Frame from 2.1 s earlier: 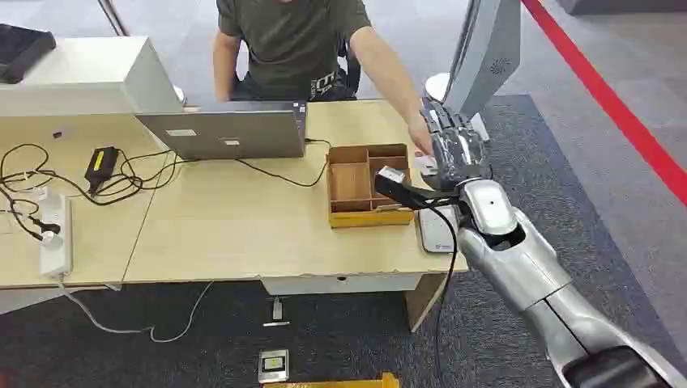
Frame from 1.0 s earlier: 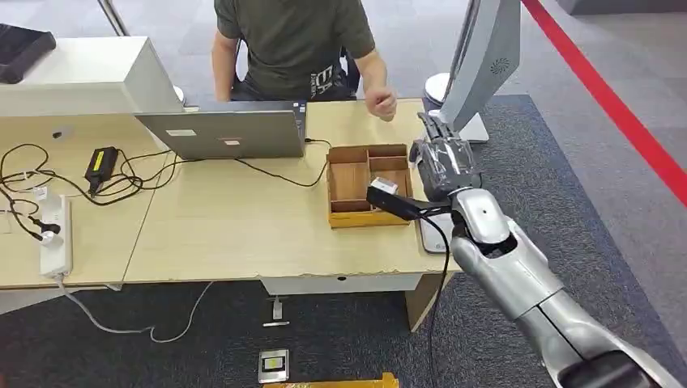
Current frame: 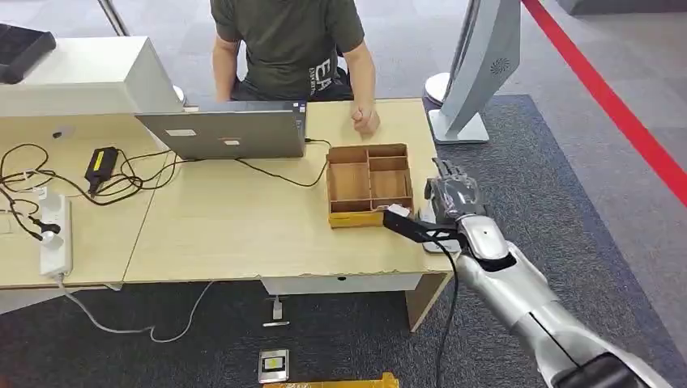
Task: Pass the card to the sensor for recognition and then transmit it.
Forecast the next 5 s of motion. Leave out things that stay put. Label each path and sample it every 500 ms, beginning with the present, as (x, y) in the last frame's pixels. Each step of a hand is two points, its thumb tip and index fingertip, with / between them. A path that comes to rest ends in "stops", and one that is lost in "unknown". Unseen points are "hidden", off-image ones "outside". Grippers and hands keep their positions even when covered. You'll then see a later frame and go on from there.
right robot hand: (427, 197)/(434, 160) (422, 209)/(428, 174) (429, 207)/(436, 173) (434, 208)/(441, 175) (436, 213)/(444, 179) (439, 218)/(447, 184) (448, 216)/(457, 182) (457, 190)/(463, 152) (423, 163)/(426, 120) (397, 150)/(400, 108) (370, 138)/(373, 96)

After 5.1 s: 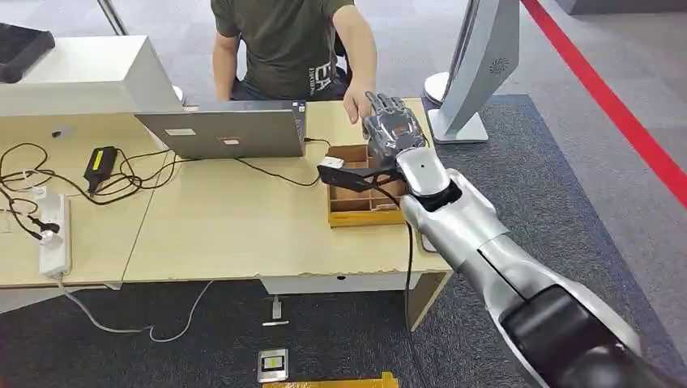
right robot hand: (365, 135)/(368, 93) (389, 152)/(382, 114) (436, 184)/(424, 133) (471, 241)/(466, 160) (425, 266)/(439, 183) (388, 244)/(415, 176) (383, 223)/(399, 160) (380, 220)/(383, 158) (376, 222)/(376, 162) (376, 225)/(374, 166) (382, 228)/(381, 171)
human hand on the right: (353, 121)/(366, 122) (346, 115)/(354, 120) (337, 114)/(342, 121) (332, 116)/(337, 123) (333, 119)/(340, 128) stops

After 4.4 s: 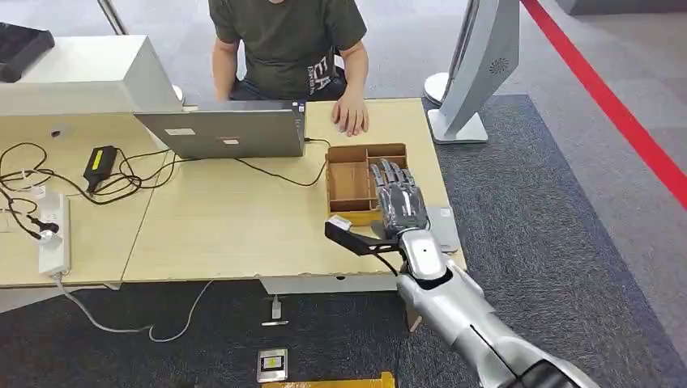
tan patterned card: (390, 207) (390, 207) (390, 207) (390, 207) (390, 207) (390, 207) (388, 215) (388, 217) (385, 179) (386, 167) (400, 162)
wooden organizer box: (369, 185) (369, 185) (369, 185) (369, 185) (369, 185) (369, 185) (372, 201) stops
right robot hand: (375, 224)/(372, 165) (380, 227)/(379, 170) (386, 231)/(386, 175) (388, 232)/(388, 178) (390, 229)/(389, 185) (392, 223)/(391, 195) (391, 219)/(395, 187) (390, 219)/(394, 188) (389, 163)/(395, 130) (390, 148)/(400, 107) (404, 146)/(417, 105)

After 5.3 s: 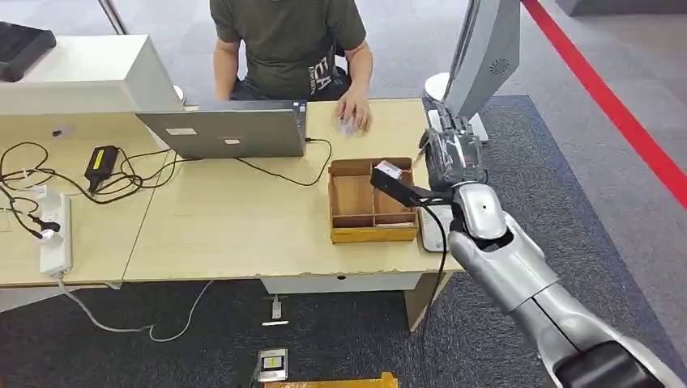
tan patterned card: (420, 153) (427, 155) (418, 145) (383, 116) (358, 102) (350, 112) (343, 120) (343, 121) (342, 121) (362, 150) (382, 179)
right robot hand: (422, 143)/(438, 103) (431, 145)/(444, 104) (437, 147)/(447, 104) (440, 149)/(446, 104) (461, 186)/(466, 143) (509, 274)/(516, 239) (547, 345)/(556, 316) outside outside outside outside
human hand on the right: (337, 116)/(343, 124) (385, 131)/(395, 142) (402, 132)/(414, 142) (375, 110)/(384, 114) (355, 101)/(363, 101) (348, 108)/(355, 111) (341, 115)/(349, 119) (340, 115)/(348, 119) (339, 116)/(347, 119) (359, 142)/(368, 148) (379, 169)/(389, 176)
human hand on the left: outside outside outside outside outside outside outside outside (268, 88)/(262, 98) (274, 92)/(268, 101) (280, 96)/(275, 104)

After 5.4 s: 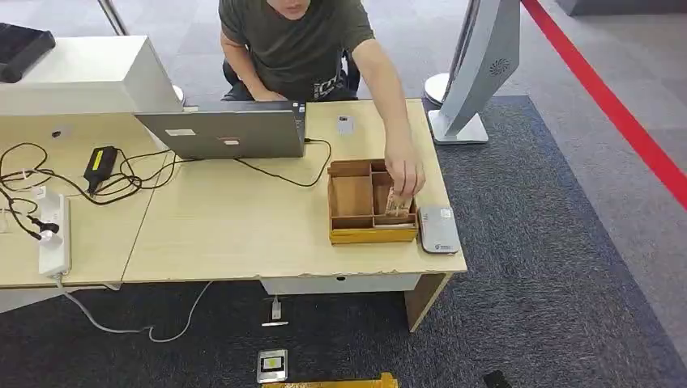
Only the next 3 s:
tan patterned card: (398, 203) (397, 212) (395, 222) (394, 224) (394, 222) (393, 215) (392, 209)
human hand on the right: (395, 190)/(406, 199) (389, 204)/(397, 212) (383, 218)/(389, 225) (386, 189)/(398, 209) (366, 162)/(378, 166) (361, 137)/(371, 141) (356, 111)/(364, 117)

